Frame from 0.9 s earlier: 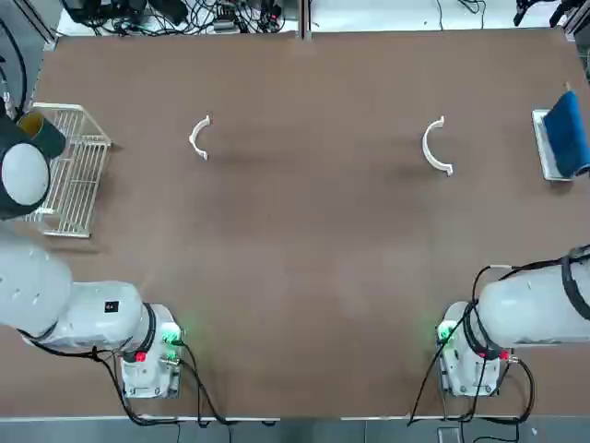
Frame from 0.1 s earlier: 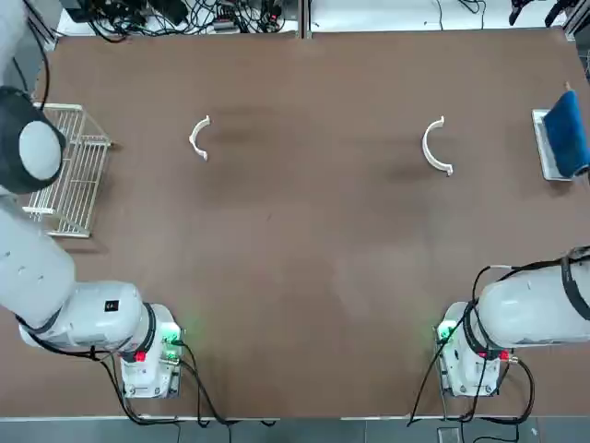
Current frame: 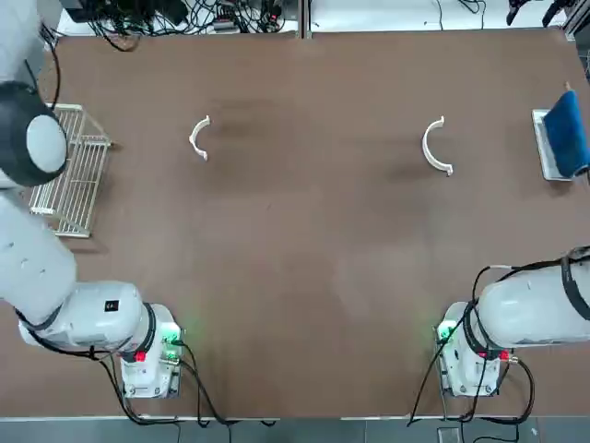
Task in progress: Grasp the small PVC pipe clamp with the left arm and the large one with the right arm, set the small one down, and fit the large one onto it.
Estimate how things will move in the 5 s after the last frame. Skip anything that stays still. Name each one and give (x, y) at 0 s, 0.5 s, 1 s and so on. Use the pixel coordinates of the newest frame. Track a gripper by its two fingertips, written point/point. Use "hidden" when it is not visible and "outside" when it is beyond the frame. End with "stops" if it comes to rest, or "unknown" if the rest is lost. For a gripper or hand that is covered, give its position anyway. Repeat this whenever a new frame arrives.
small white pipe clamp: (199, 138) (199, 138) (199, 138) (199, 138) (200, 129) (221, 106) (272, 116) (301, 137) (307, 148) stops
large white pipe clamp: (436, 147) (436, 147) (436, 147) (436, 147) (436, 147) (436, 147) (436, 147) (436, 148) (435, 150) (434, 112) (415, 80)
left gripper: (120, 25)/(151, 24) (174, 100)/(199, 99) (182, 129)/(203, 128) (186, 140)/(199, 138) (188, 133)/(197, 132) (209, 109)/(217, 107) (260, 119)/(268, 117) (289, 140)/(297, 139) (296, 151)/(305, 150) (291, 139)/(307, 138) (260, 96)/(285, 93)
right gripper: (509, 25)/(545, 26) (479, 45)/(512, 46) (449, 91)/(478, 93) (427, 118)/(453, 121) (415, 136)/(439, 140) (415, 146)/(435, 149) (419, 151)/(432, 153) (422, 151)/(431, 152) (423, 148)/(431, 149) (421, 112)/(428, 112) (400, 82)/(407, 81)

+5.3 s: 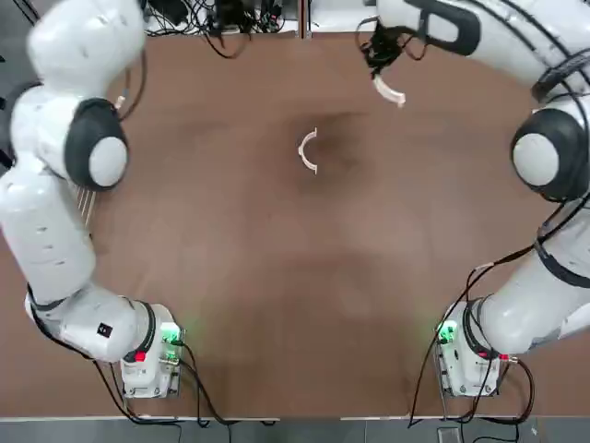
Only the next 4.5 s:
large white pipe clamp: (387, 76) (359, 102) (331, 127) (302, 153) stops
right gripper: (372, 78)/(379, 77) (344, 104)/(351, 102) (316, 129)/(324, 128) (289, 154)/(296, 154) (288, 154)/(296, 154) (286, 150)/(299, 151) (298, 116)/(320, 119) (338, 47)/(367, 56) (425, 6)/(456, 12) (512, 8)/(549, 16)

